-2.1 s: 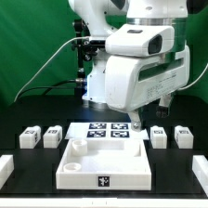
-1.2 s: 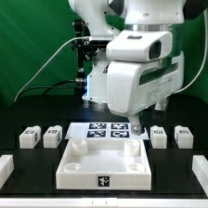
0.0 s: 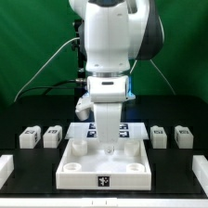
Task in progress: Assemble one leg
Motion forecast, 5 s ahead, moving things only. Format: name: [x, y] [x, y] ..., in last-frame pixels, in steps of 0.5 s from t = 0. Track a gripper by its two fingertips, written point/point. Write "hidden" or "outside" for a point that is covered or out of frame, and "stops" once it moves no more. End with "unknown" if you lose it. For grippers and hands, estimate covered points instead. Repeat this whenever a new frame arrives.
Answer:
white square tabletop: [104, 163] [103, 164] [102, 166] [109, 167] [133, 175] [151, 181] [158, 181] stops
robot gripper: [109, 153]/[110, 136] [109, 153]/[110, 141] [109, 152]/[110, 147] [114, 152]/[114, 148] [133, 160]/[132, 155] [149, 165]/[148, 160] [155, 166]/[154, 160] [156, 171]/[152, 155] [157, 167]/[157, 149] [159, 157]/[167, 140] [162, 149]/[178, 134]

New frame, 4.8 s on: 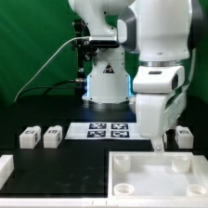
white tagged table leg: [184, 137] [184, 137] [184, 137] [184, 137] [184, 137] [184, 137] [185, 137] [184, 134] [181, 121] [178, 108] [178, 111]
robot gripper: [160, 152]/[173, 135] [165, 144]/[187, 134] [170, 138]/[199, 133] [170, 138]/[199, 134] [170, 138]/[199, 134] [170, 140]/[197, 138] [175, 141]/[193, 139] [176, 138]/[191, 136] [173, 124]/[190, 121] [170, 110]/[188, 106] [168, 110]/[189, 106]

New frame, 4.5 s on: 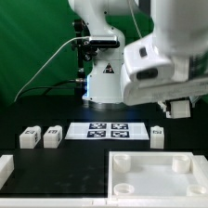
white tagged table leg: [178, 108] [178, 111] [178, 114] [190, 125] [195, 147] [199, 158] [200, 165] [199, 171] [200, 172] stops
robot gripper: [170, 110]/[188, 106] [168, 110]/[189, 106] [167, 110]/[191, 106] [177, 120]/[203, 114] [182, 140]/[206, 135] [186, 150]/[206, 145] [187, 157]/[206, 153] [187, 163]/[206, 158] [180, 165]/[206, 158] [175, 166]/[206, 157] [178, 162]/[206, 153]

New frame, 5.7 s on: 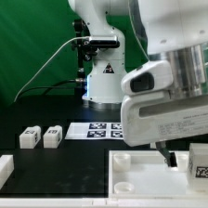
robot gripper: [174, 166]/[206, 156] [179, 165]/[206, 157] [184, 163]/[206, 162] [188, 161]/[206, 166] [188, 160]/[206, 168] [174, 162]/[206, 165] [177, 164]/[206, 163] [186, 160]/[206, 166] [187, 157]/[206, 171] [184, 156]/[206, 175] [178, 158]/[206, 165]

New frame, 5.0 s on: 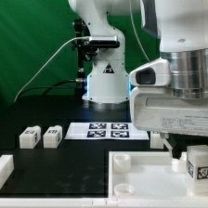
robot gripper: [178, 158]/[206, 165] [178, 165]/[206, 162] [183, 161]/[206, 165] [185, 157]/[199, 172] [184, 155]/[206, 176] [177, 160]/[206, 168] [181, 165]/[206, 167] [188, 163]/[206, 170] [188, 160]/[206, 175] [187, 159]/[206, 179] [181, 162]/[206, 179]

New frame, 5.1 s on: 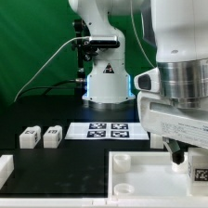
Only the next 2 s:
white square tabletop: [158, 181] [158, 181] [158, 180] [158, 176] [158, 172]
robot gripper: [179, 163]/[206, 179] [182, 165]/[206, 173] [185, 165]/[206, 172] [189, 165]/[201, 178] [192, 166]/[197, 180]

